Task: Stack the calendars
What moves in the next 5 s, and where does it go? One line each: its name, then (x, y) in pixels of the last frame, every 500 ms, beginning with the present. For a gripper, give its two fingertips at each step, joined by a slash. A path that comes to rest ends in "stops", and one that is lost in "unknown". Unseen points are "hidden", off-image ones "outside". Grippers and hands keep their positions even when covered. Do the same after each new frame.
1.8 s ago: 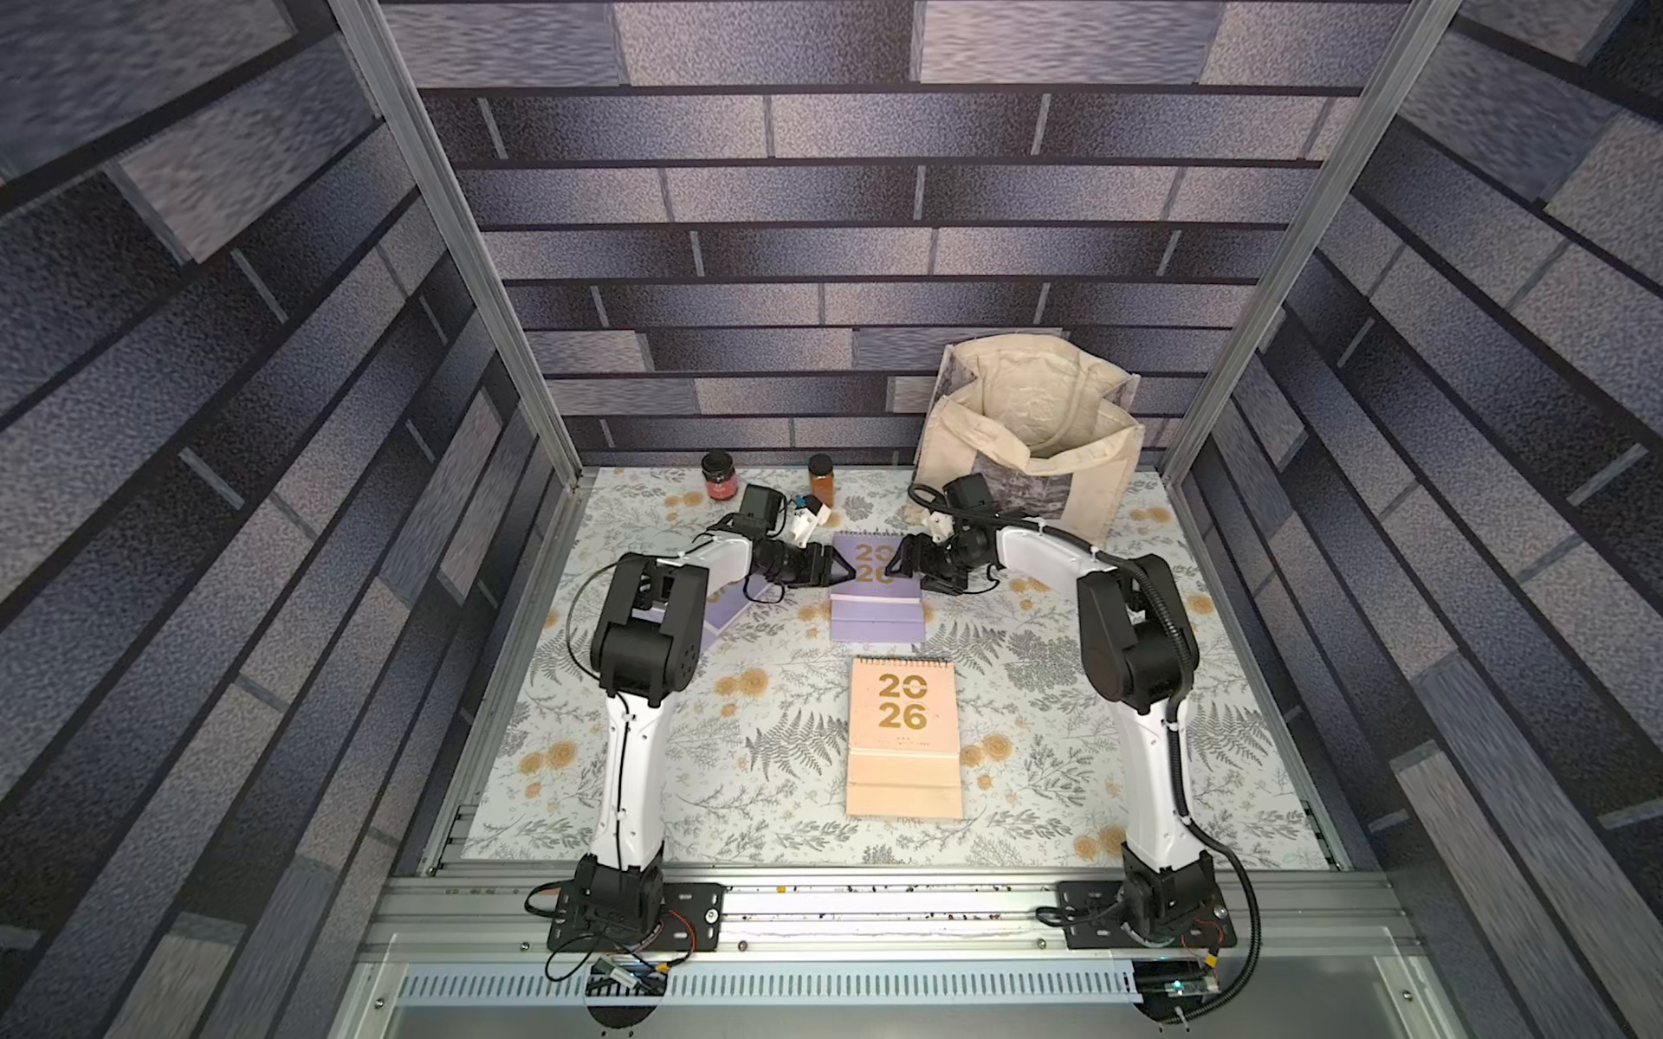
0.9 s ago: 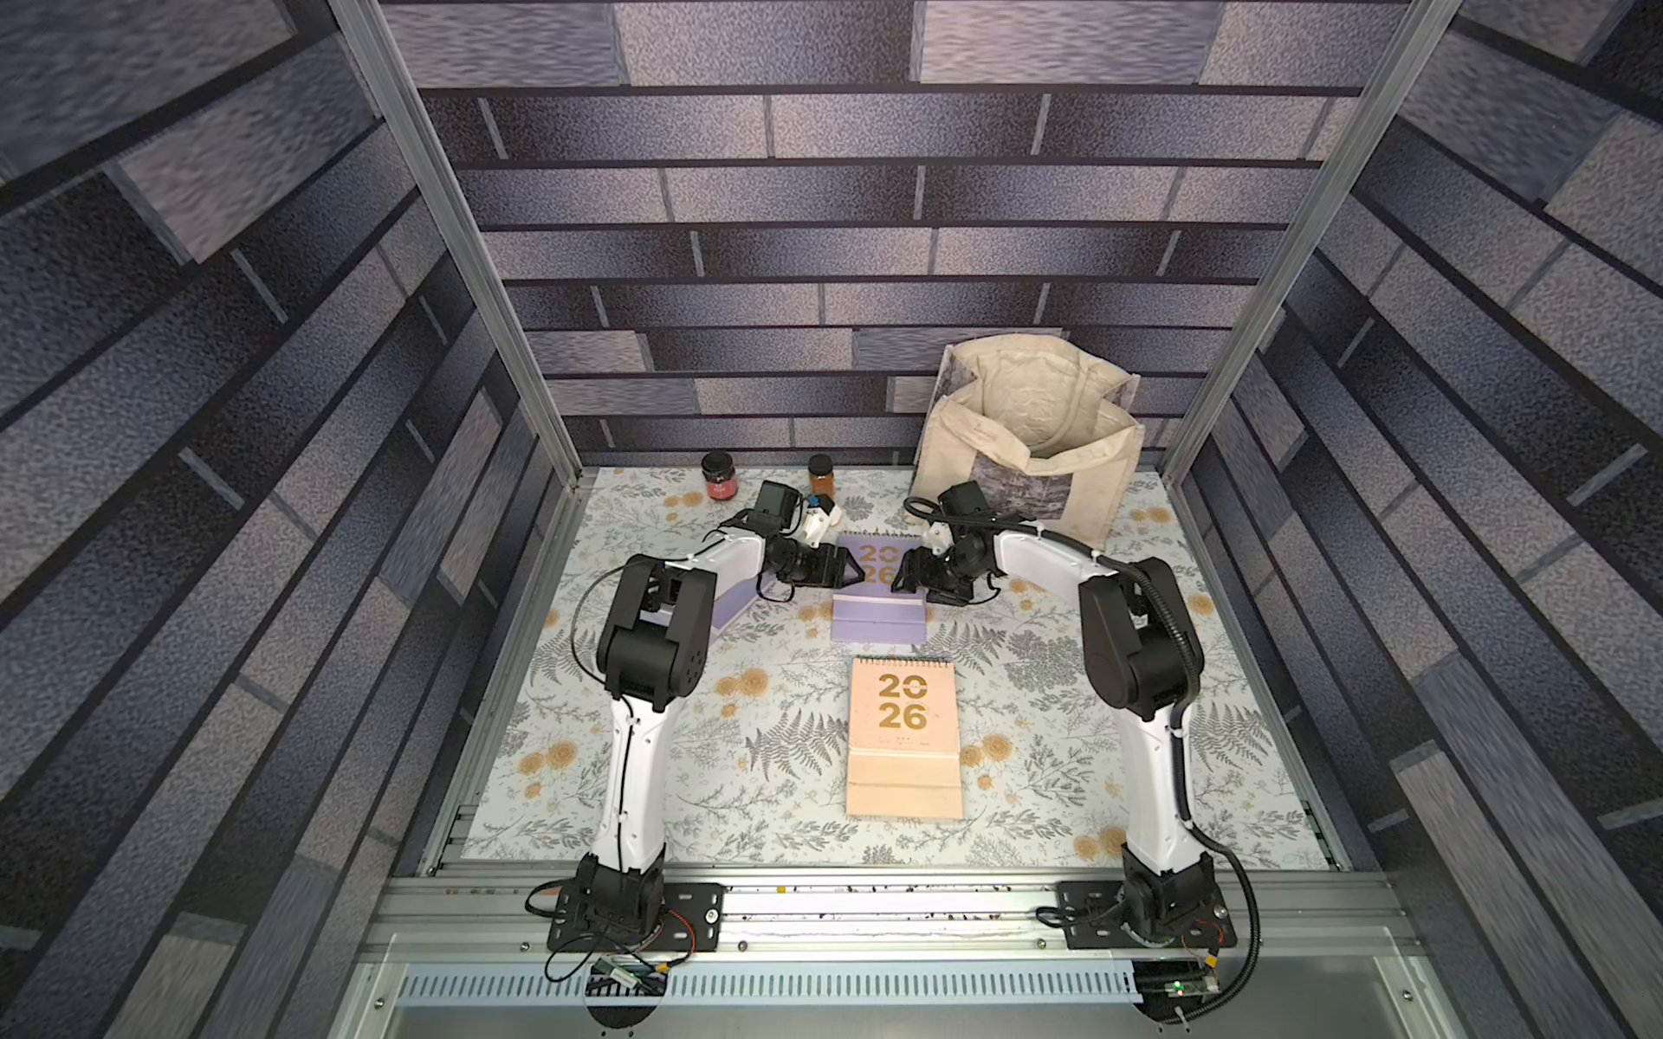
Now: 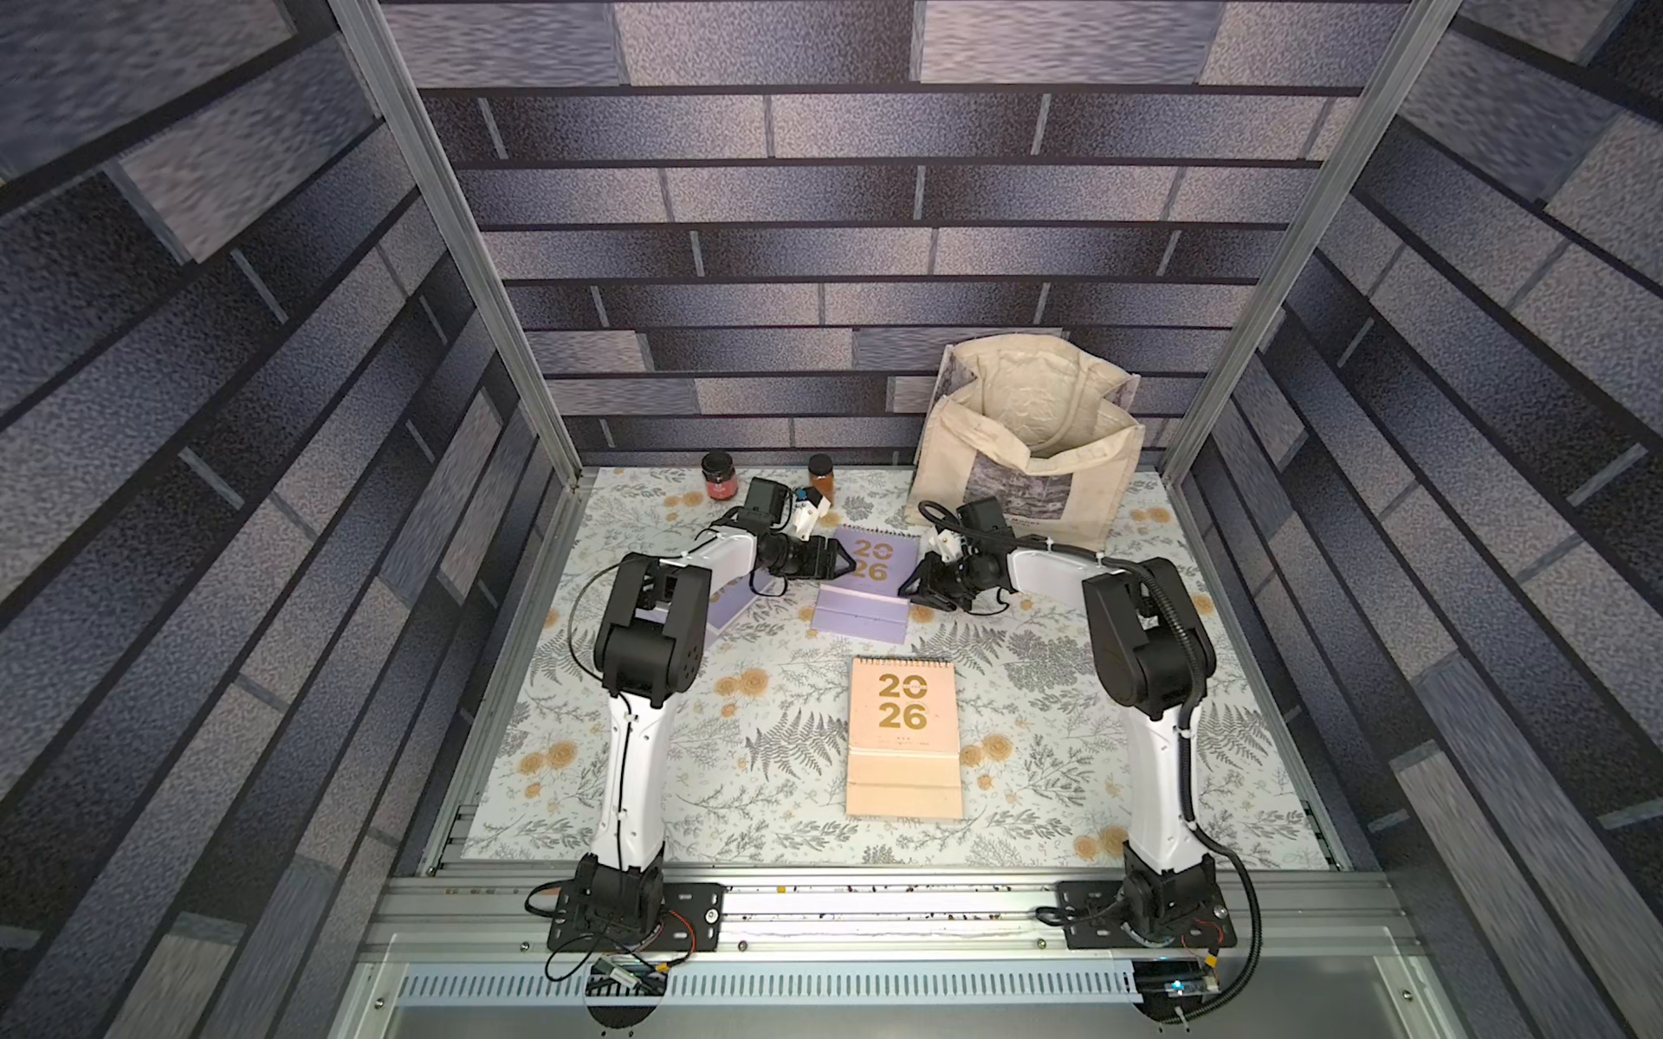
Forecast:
purple 2026 calendar: (868, 582) (876, 569) (888, 553) (898, 606) (910, 651) (916, 678) (917, 687) (909, 707) stops
robot's left gripper: (828, 568)/(857, 568) (827, 565)/(856, 566) (843, 574)/(870, 573) (842, 576)/(871, 574) (809, 551)/(848, 549) (819, 585)/(859, 588) (826, 623)/(865, 633) stops
robot's right gripper: (897, 592)/(908, 599) (894, 591)/(903, 596) (875, 573)/(887, 579) (878, 575)/(883, 577) (891, 548)/(895, 550) (910, 649)/(914, 650) (920, 695)/(924, 697) (914, 713)/(917, 715) (904, 722)/(907, 724) stops

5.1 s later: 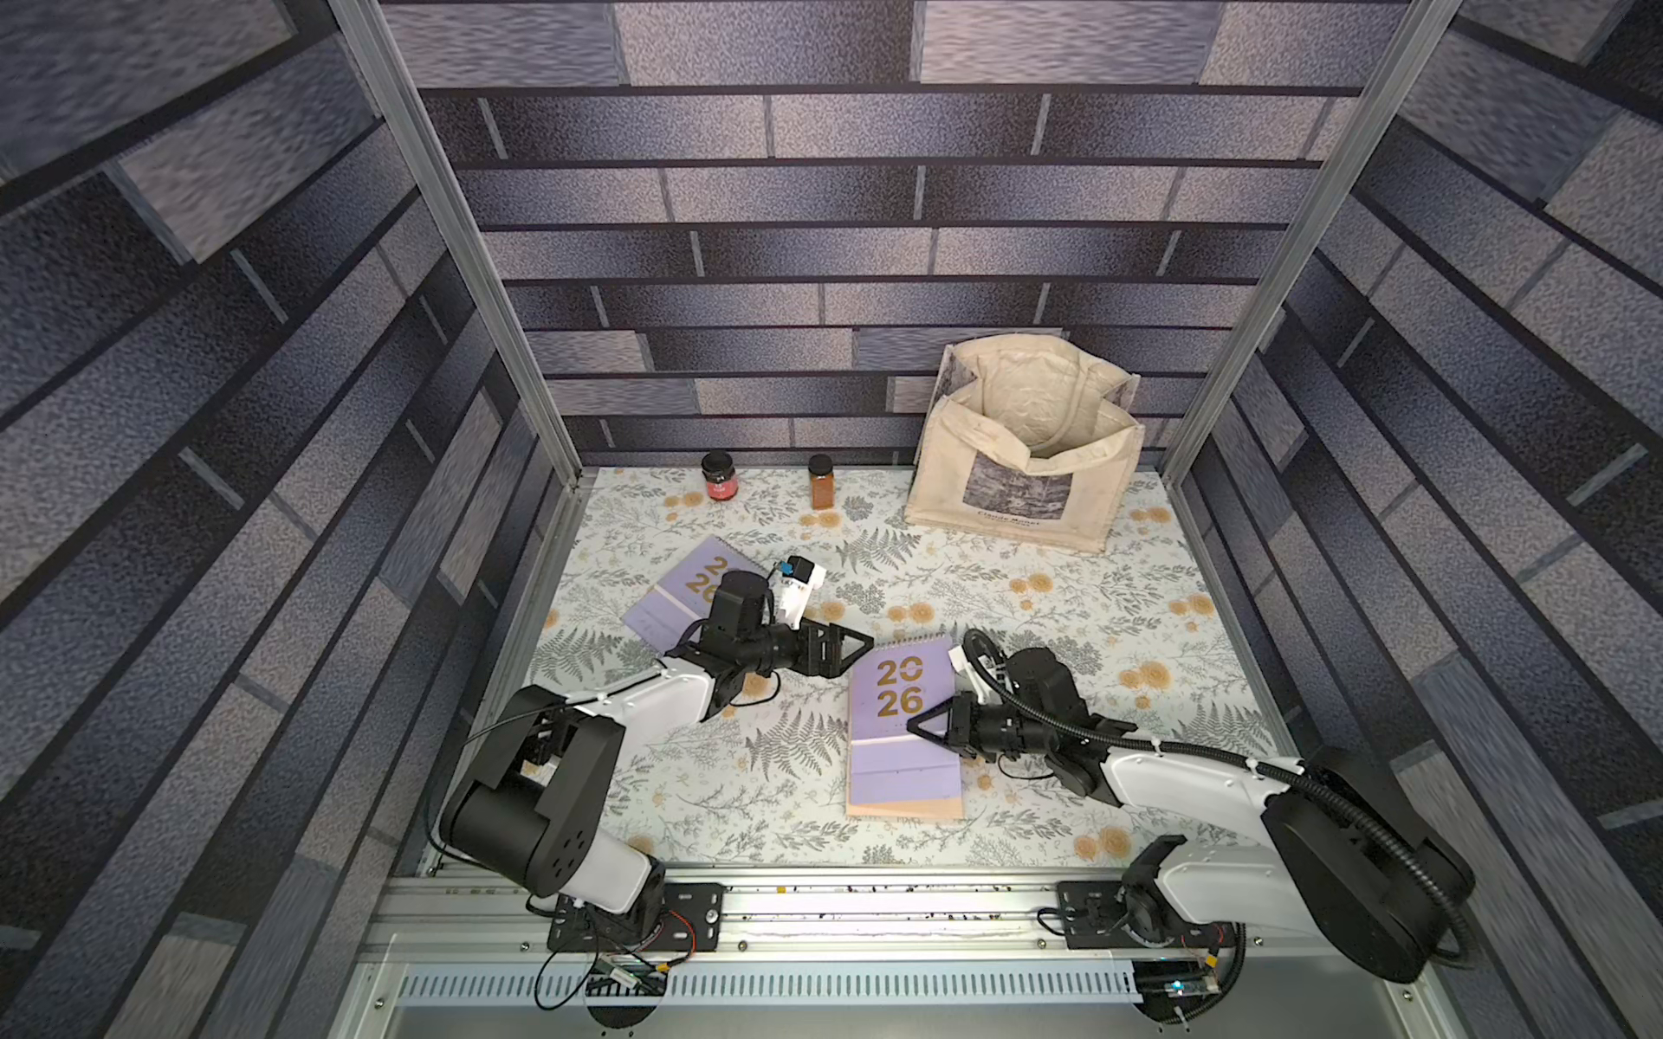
robot's left gripper: (834, 634)/(873, 644) (855, 651)/(891, 664) (871, 665)/(904, 679) (876, 667)/(908, 681) (876, 667)/(909, 682) (854, 638)/(894, 651) (811, 629)/(857, 637) (804, 632)/(850, 639) stops
robot's right gripper: (908, 727)/(912, 729) (908, 728)/(911, 730) (908, 728)/(912, 730) (905, 725)/(932, 741) (921, 724)/(967, 743) (927, 710)/(982, 722) (917, 702)/(974, 711) (906, 699)/(962, 707) (901, 700)/(957, 708) (907, 697)/(966, 703) (884, 626)/(943, 624)

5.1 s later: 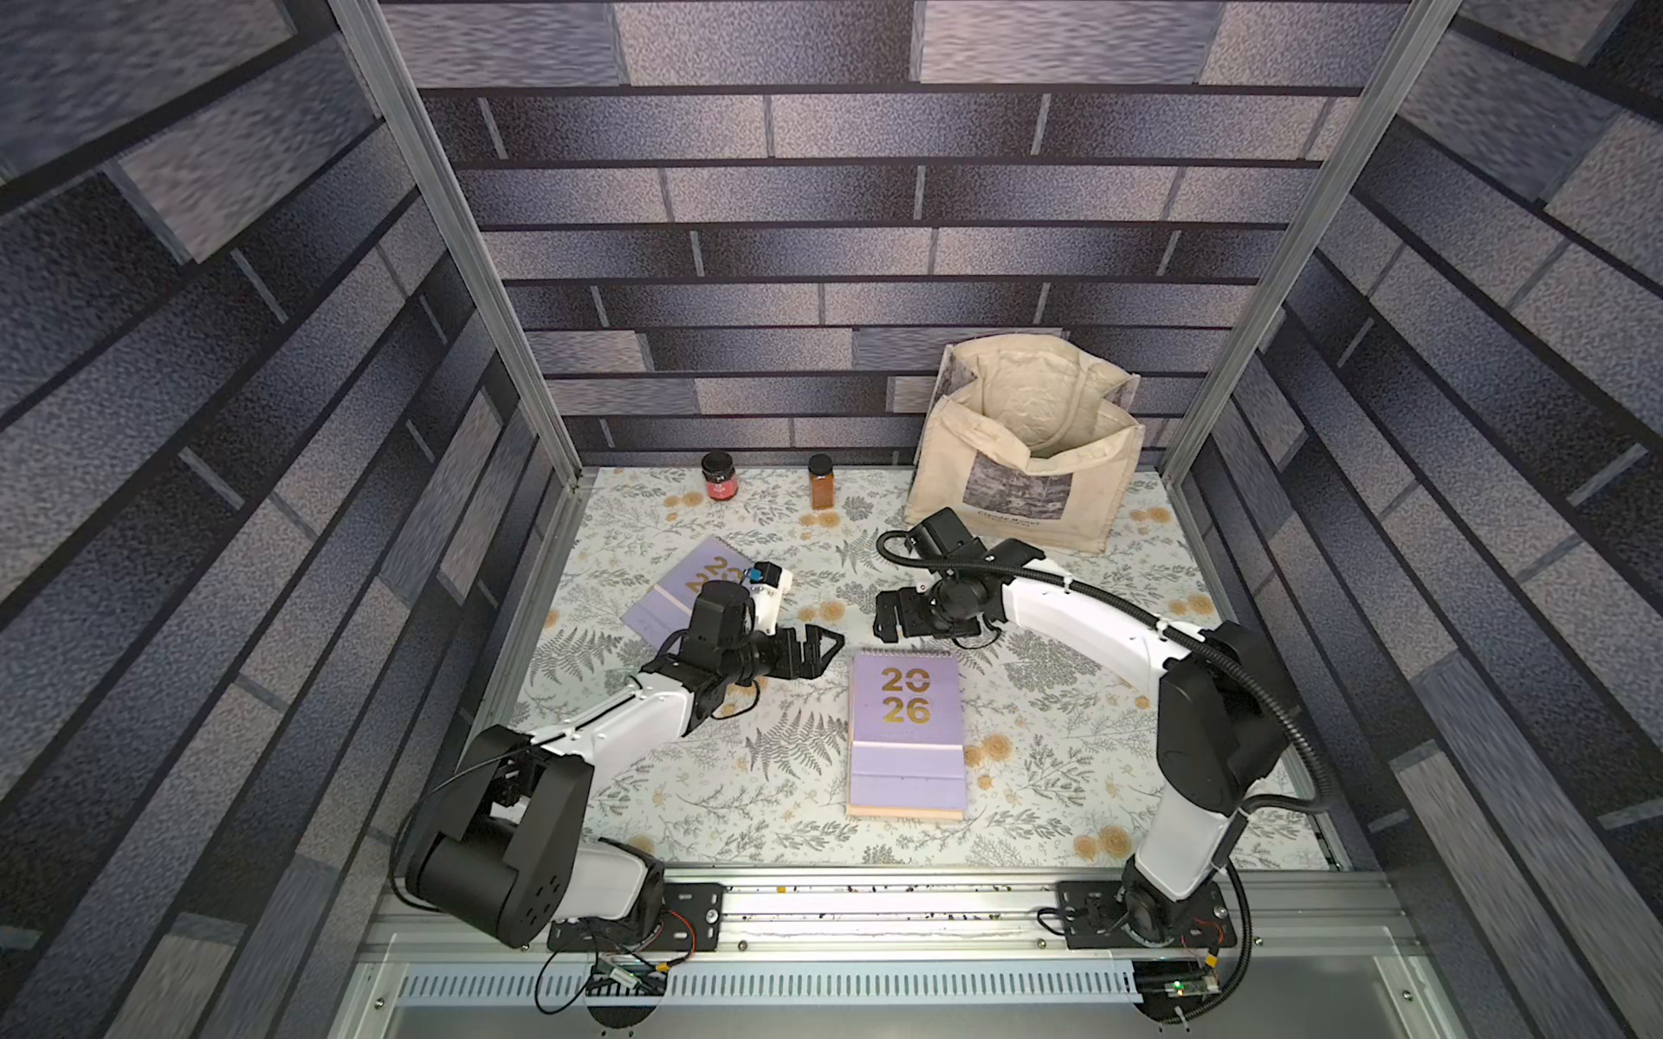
robot's left gripper: (795, 637)/(841, 641) (789, 633)/(836, 636) (784, 636)/(831, 638) (782, 636)/(829, 638) (782, 637)/(829, 639) (782, 637)/(829, 639) (774, 642)/(821, 642) (731, 632)/(781, 624) (729, 634)/(778, 624) (666, 554)/(711, 531) (647, 561)/(698, 542)
robot's right gripper: (878, 629)/(936, 626) (860, 622)/(916, 618) (859, 647)/(914, 643) (856, 653)/(911, 649) (844, 646)/(899, 641) (844, 661)/(899, 654) (832, 649)/(886, 643) (815, 661)/(869, 652) (812, 664)/(866, 655) (783, 611)/(838, 605) (756, 611)/(810, 613)

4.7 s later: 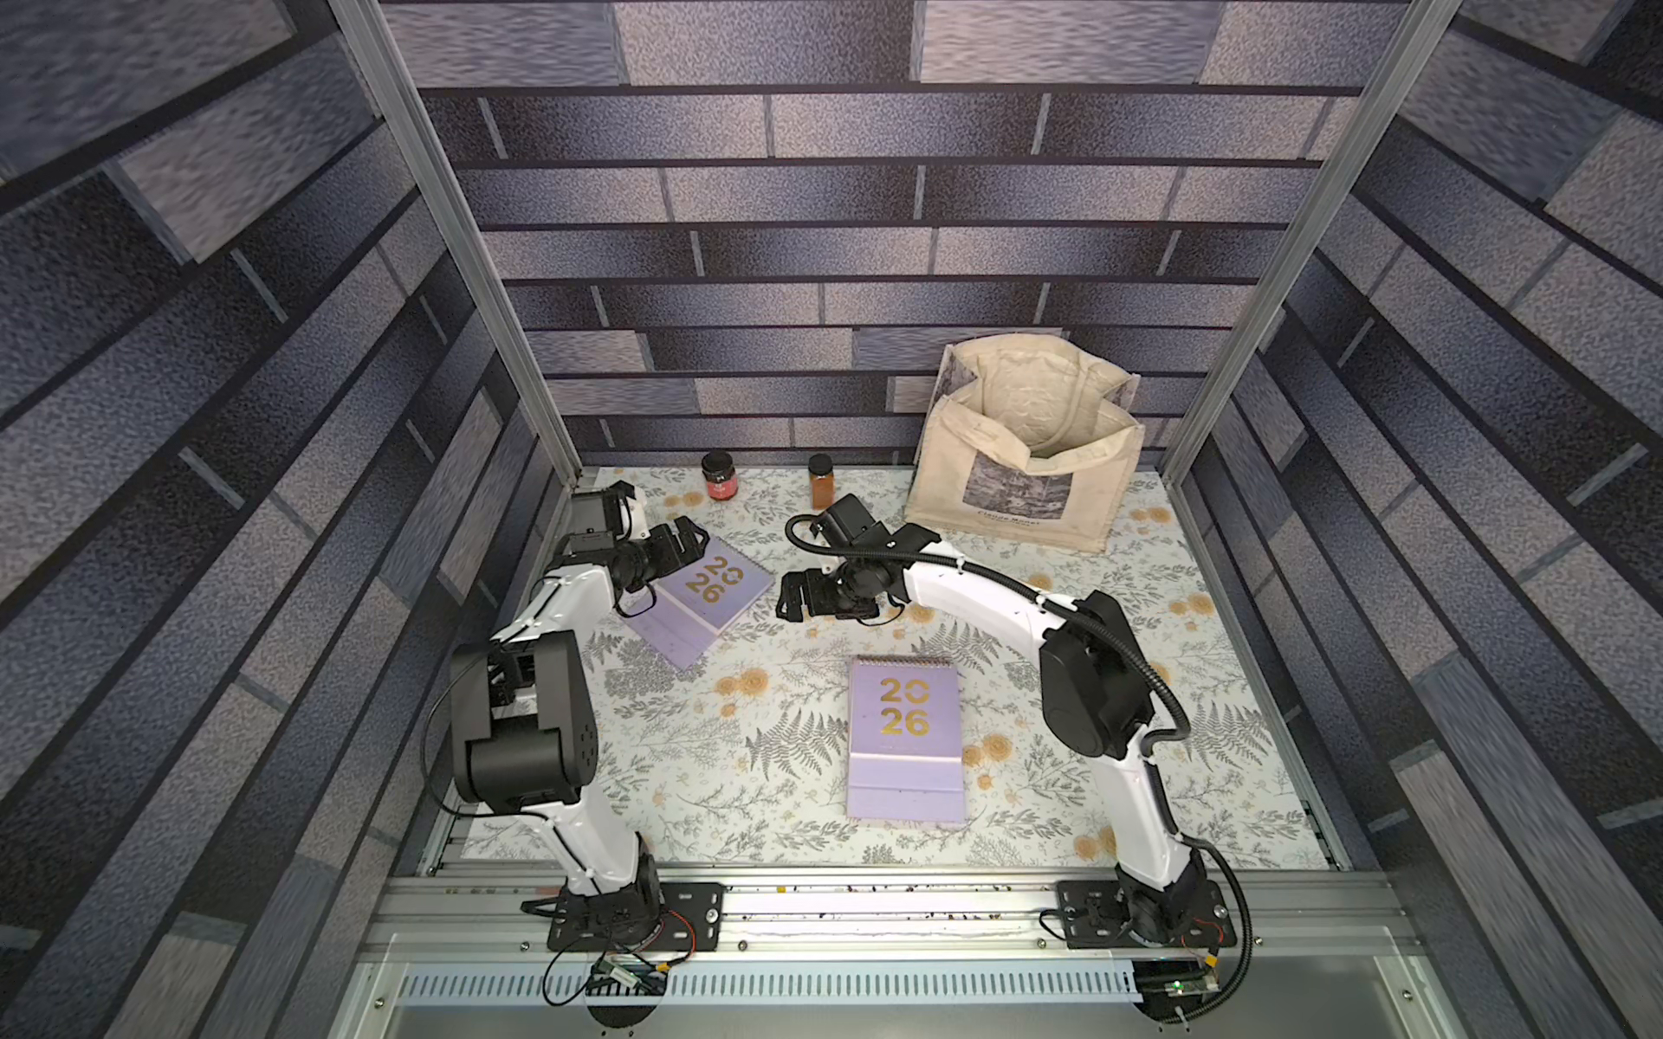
purple 2026 calendar: (699, 600) (699, 600) (700, 602) (710, 610) (732, 618) (740, 619) (736, 616) (749, 610) (759, 604) (760, 599) (754, 589)
robot's left gripper: (662, 561)/(707, 537) (638, 544)/(689, 528) (666, 566)/(714, 555) (683, 578)/(730, 567) (698, 603)/(745, 588) (690, 614)/(741, 599) (695, 606)/(736, 590) (707, 590)/(734, 575) (723, 584)/(742, 574) (744, 603)/(761, 594) (746, 592)/(750, 589)
robot's right gripper: (777, 613)/(832, 611) (753, 610)/(807, 613) (744, 604)/(797, 610) (739, 602)/(791, 610) (742, 616)/(792, 628) (748, 614)/(798, 626) (745, 615)/(782, 624) (763, 613)/(790, 622) (783, 608)/(805, 616) (781, 611)/(798, 617) (782, 590)/(805, 599)

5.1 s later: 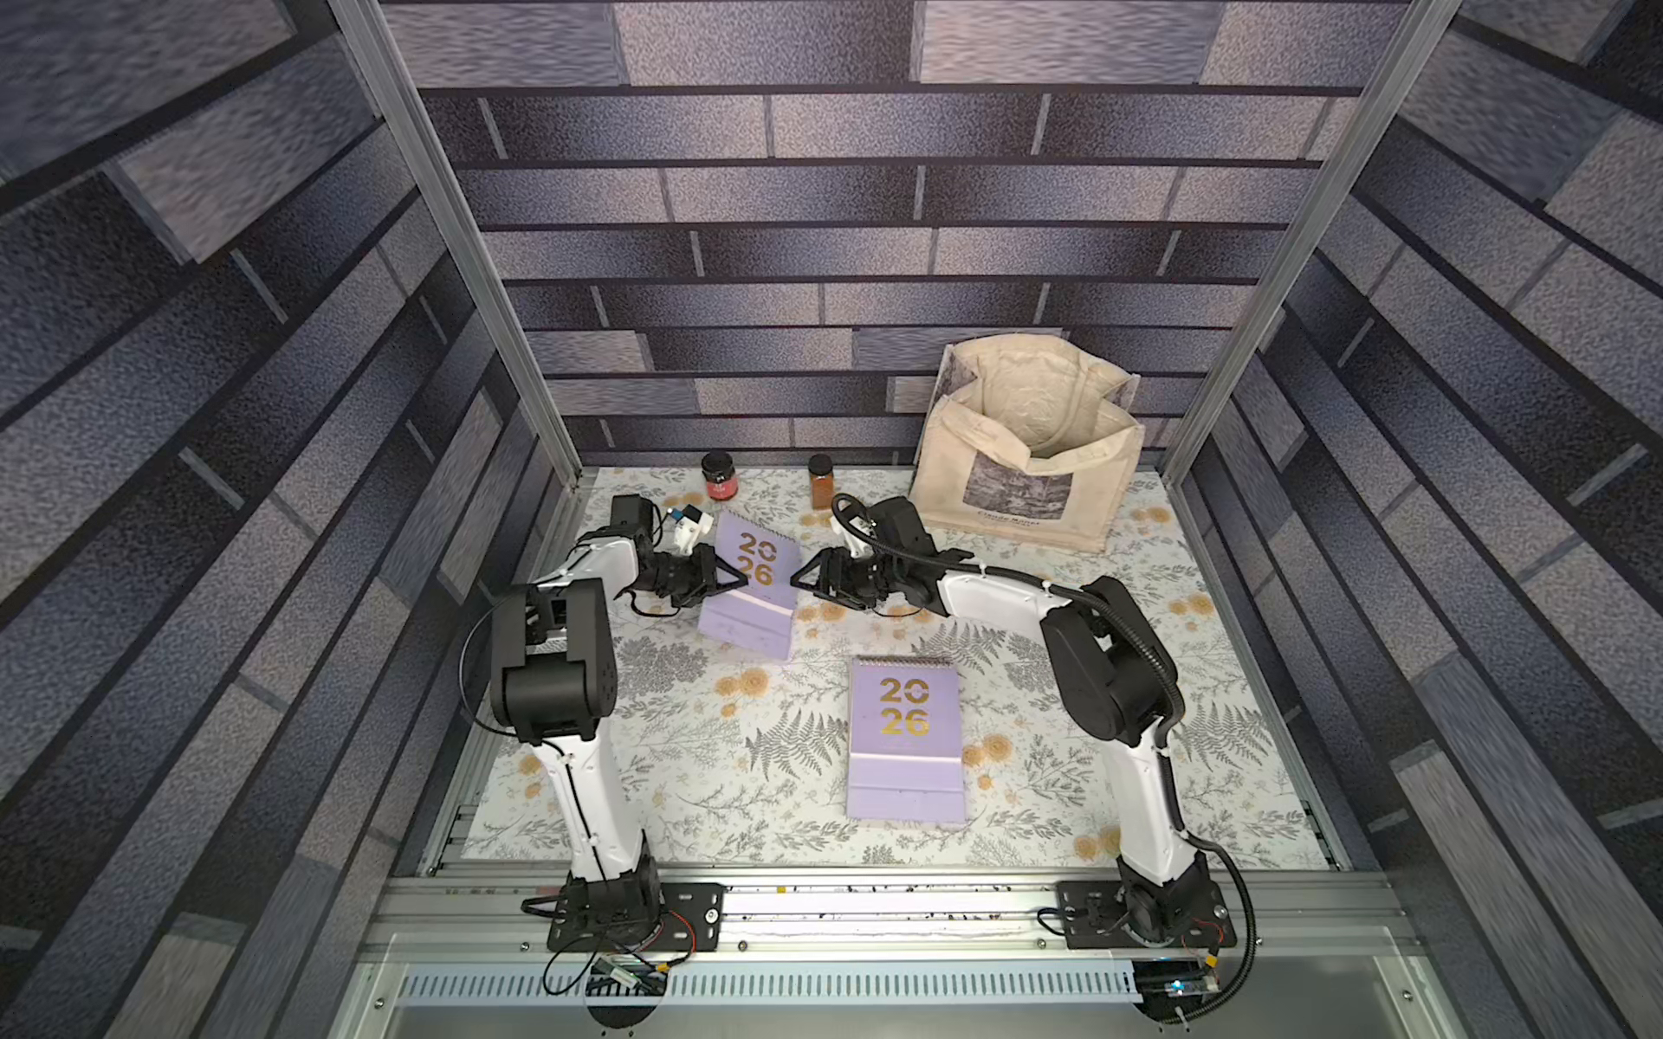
purple 2026 calendar: (751, 584) (774, 530) (793, 540) (814, 545) (828, 558) (857, 604) (895, 678) (922, 732) (916, 735) stops
robot's left gripper: (743, 583)/(747, 580) (764, 533)/(766, 531) (785, 542)/(786, 540) (808, 548)/(809, 546) (809, 556)/(814, 552) (770, 544)/(804, 540) (783, 591)/(825, 596) (794, 603)/(838, 614) (794, 607)/(839, 620) stops
robot's right gripper: (795, 578)/(816, 589) (823, 560)/(838, 574) (822, 547)/(833, 558) (824, 545)/(828, 550) (831, 544)/(832, 546) (877, 589)/(881, 591) (917, 693)/(922, 694) (927, 724)/(931, 727) (919, 726)/(923, 729) stops

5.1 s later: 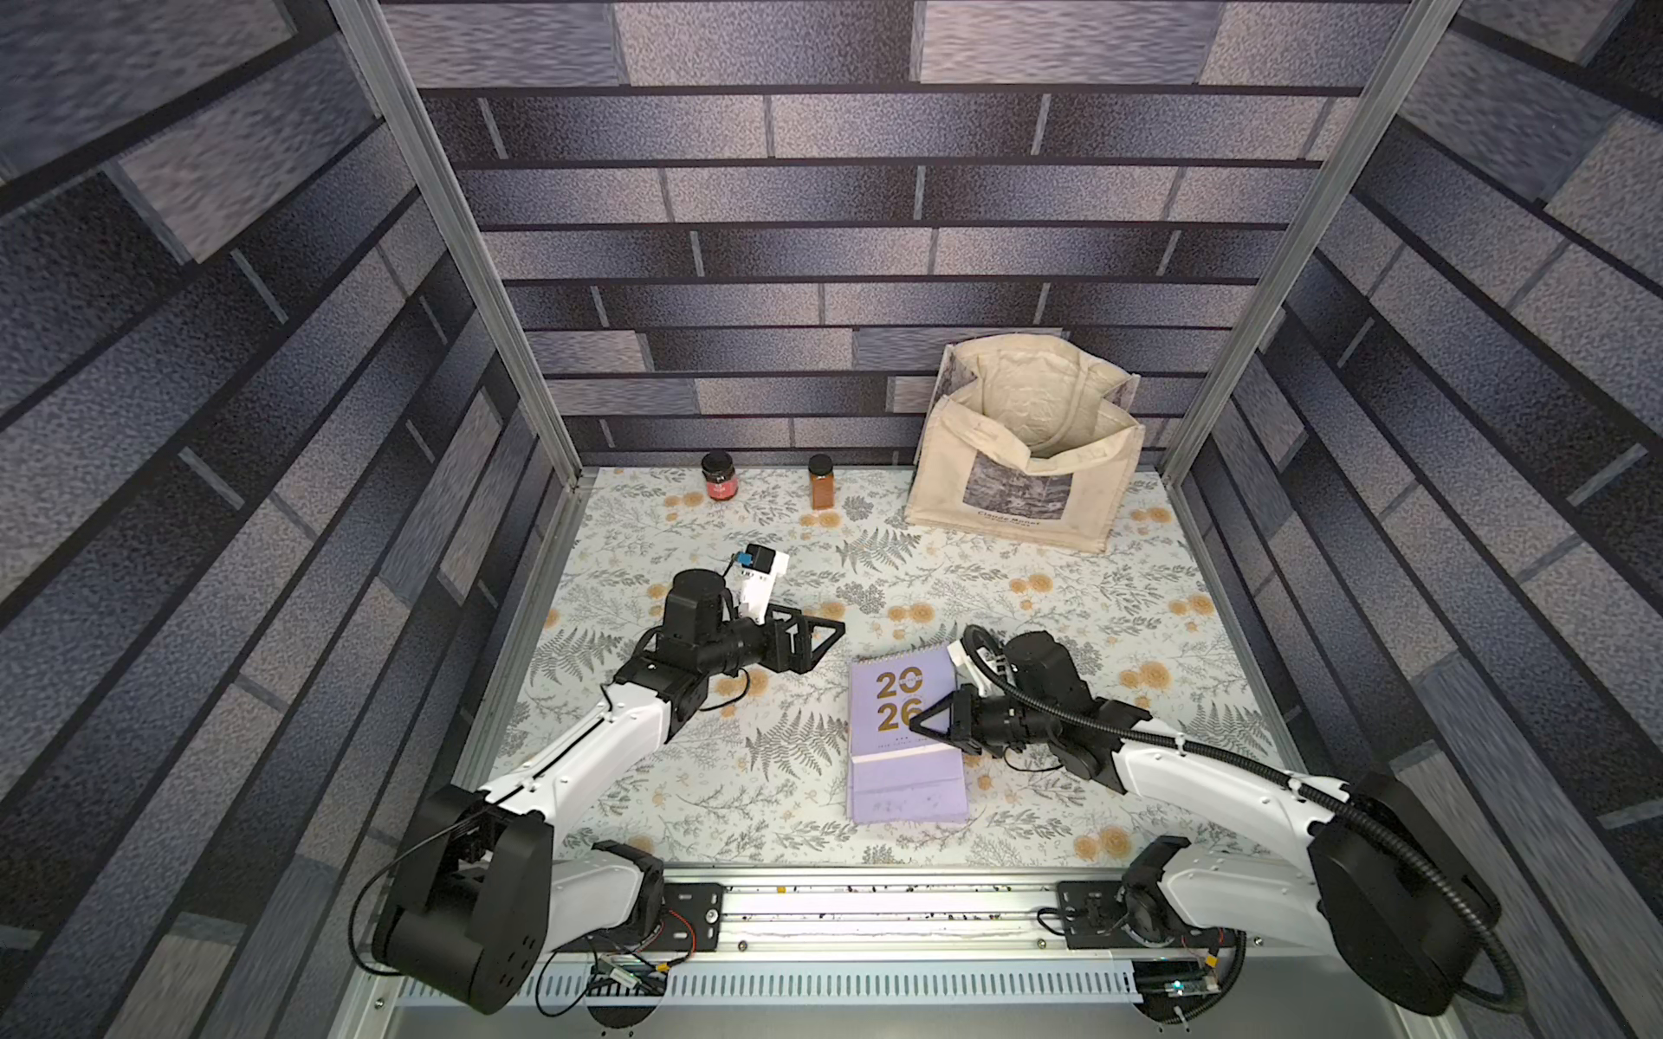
robot's left gripper: (802, 616)/(844, 630) (816, 637)/(856, 652) (815, 638)/(855, 653) (823, 648)/(861, 664) (856, 683)/(884, 701) (870, 685)/(897, 703) (876, 694)/(904, 710) (879, 693)/(906, 708) stops
robot's right gripper: (910, 726)/(914, 729) (911, 724)/(915, 727) (910, 722)/(914, 725) (910, 722)/(914, 725) (907, 721)/(911, 724) (907, 722)/(911, 725) (908, 723)/(912, 726) (912, 731)/(928, 742) (908, 725)/(937, 740) (908, 719)/(953, 738) (928, 736)/(982, 752)

